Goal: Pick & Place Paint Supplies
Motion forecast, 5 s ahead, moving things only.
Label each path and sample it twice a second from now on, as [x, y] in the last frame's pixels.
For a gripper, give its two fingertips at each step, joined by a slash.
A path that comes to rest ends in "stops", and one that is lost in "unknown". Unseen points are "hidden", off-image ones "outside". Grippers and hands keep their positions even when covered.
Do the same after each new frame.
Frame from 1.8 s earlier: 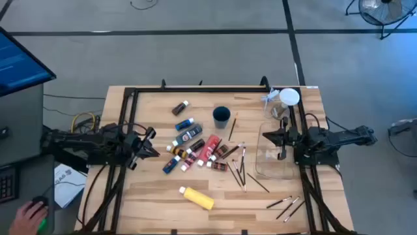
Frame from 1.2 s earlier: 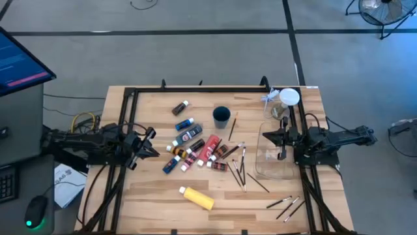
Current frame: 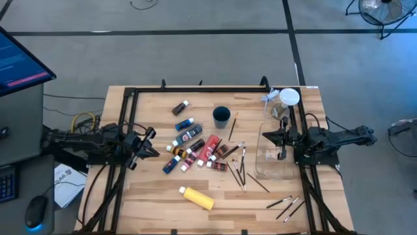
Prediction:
robot's left gripper: [159, 156]/[159, 156] [156, 147]/[156, 147] [129, 103]/[128, 103] [130, 101]/[130, 101] [141, 101]/[141, 101] [144, 103]/[144, 103] [143, 99]/[143, 99] [172, 106]/[172, 106] [181, 95]/[181, 96] [178, 93]/[178, 93] [182, 111]/[182, 111]
robot's right gripper: [263, 134]/[263, 134] [263, 134]/[263, 134] [264, 131]/[264, 131] [307, 101]/[307, 101] [315, 93]/[315, 93] [318, 86]/[318, 86] [287, 95]/[287, 95] [270, 91]/[270, 91] [252, 93]/[252, 93] [247, 94]/[247, 94] [247, 93]/[247, 93]

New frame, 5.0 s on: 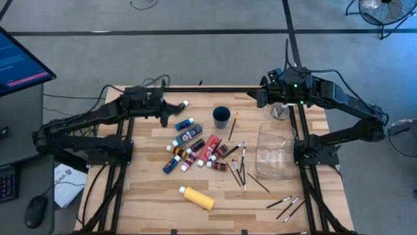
large teal paint bottle: [188, 135] [188, 135] [188, 135] [188, 135] [189, 135] [190, 136] [190, 133] [187, 117] [183, 99] [186, 98] [188, 101]
robot's left gripper: [182, 111]/[182, 111] [185, 137]/[185, 138] [185, 141]/[185, 142] [185, 135]/[187, 142] [185, 133]/[187, 141] [185, 134]/[188, 142] [185, 137]/[188, 143] [192, 119]/[193, 123] [189, 101]/[187, 103] [192, 103]/[190, 105] [194, 106]/[192, 107]
robot's right gripper: [247, 93]/[247, 93] [247, 94]/[247, 94] [246, 96]/[246, 96] [246, 96]/[246, 96] [241, 100]/[241, 100] [241, 103]/[241, 103] [240, 106]/[240, 106] [231, 97]/[232, 97] [201, 91]/[201, 91] [192, 94]/[193, 93] [179, 91]/[181, 90]

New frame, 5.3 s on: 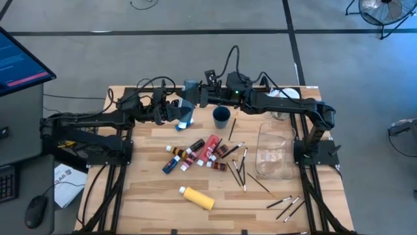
large teal paint bottle: [188, 102] [188, 101] [208, 104] [232, 109] [277, 135] [284, 148] [283, 151] [279, 151] [275, 151] [273, 152] [271, 153]
robot's left gripper: [193, 104]/[191, 105] [193, 100]/[191, 101] [192, 101]/[188, 103] [176, 87]/[170, 91] [179, 90]/[174, 94] [180, 95]/[174, 99] stops
robot's right gripper: [176, 94]/[177, 93] [181, 95]/[182, 94] [184, 96]/[185, 96] [229, 106]/[232, 105] [271, 126]/[277, 126] [278, 141]/[284, 142] [277, 145]/[284, 146] [273, 144]/[280, 144] [266, 145]/[274, 145] [264, 145]/[275, 145] [276, 146]/[277, 146]

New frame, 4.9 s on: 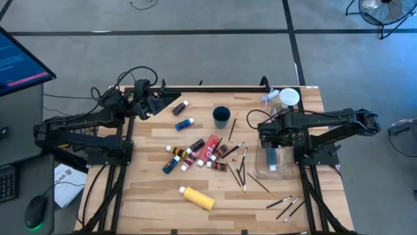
large teal paint bottle: [271, 153] [267, 154] [264, 154] [261, 155] [264, 155] [265, 155] [266, 154] [268, 151] stops
robot's left gripper: [180, 94]/[175, 97] [180, 94]/[175, 97] [180, 94]/[175, 97] [180, 95]/[175, 98] [180, 96]/[175, 99] [180, 96]/[175, 99] [180, 96]/[175, 99] [180, 96]/[175, 99] [188, 124]/[189, 128] [199, 149]/[202, 152] [205, 147]/[209, 151]
robot's right gripper: [277, 146]/[281, 146] [280, 146]/[280, 146] [276, 150]/[276, 150] [268, 149]/[268, 149] [268, 153]/[268, 153] [275, 169]/[275, 169] [271, 167]/[271, 167] [268, 157]/[268, 157] [252, 121]/[252, 121] [253, 124]/[255, 123] [260, 135]/[265, 131]

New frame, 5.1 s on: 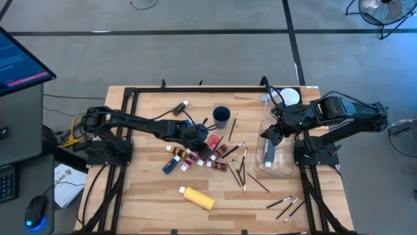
large red paint bottle: [208, 149] [208, 149] [208, 148] [208, 148] [210, 146] [212, 106] [205, 105] [206, 107] [206, 106] [207, 107] [208, 109]
robot's left gripper: [205, 148]/[209, 151] [204, 149]/[208, 153] [202, 148]/[209, 154] [203, 150]/[209, 155] [209, 146]/[212, 148] [215, 108]/[215, 110] [211, 109]/[209, 111] [211, 112]/[209, 113] stops
robot's right gripper: [261, 135]/[266, 131] [261, 136]/[266, 131] [261, 136]/[266, 131] [262, 135]/[267, 131] [260, 135]/[265, 130] [247, 117]/[245, 113] [221, 100]/[220, 98] [209, 105]/[208, 103] [209, 100]/[208, 97] [205, 100]/[205, 98] [204, 101]/[204, 100]

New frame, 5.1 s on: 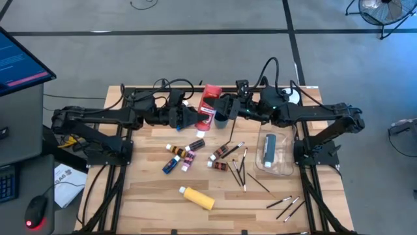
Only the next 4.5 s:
large red paint bottle: [208, 110] [229, 119] [283, 140] [286, 147] [286, 152] [285, 153] [284, 151] [284, 151] [284, 154] [284, 156]
robot's left gripper: [213, 113]/[211, 113] [207, 112]/[203, 113] [205, 112]/[201, 114] [205, 112]/[201, 114] [205, 111]/[201, 113] [205, 112]/[201, 115] [205, 113]/[201, 115] [205, 113]/[201, 115] [205, 114]/[201, 117] [205, 116]/[201, 119]
robot's right gripper: [204, 101]/[204, 100] [225, 110]/[226, 110] [277, 128]/[283, 129] [281, 140]/[287, 140] [279, 142]/[286, 143] [281, 144]/[288, 145] [280, 144]/[290, 145] [281, 143]/[290, 144] [278, 146]/[287, 146] [278, 149]/[288, 148]

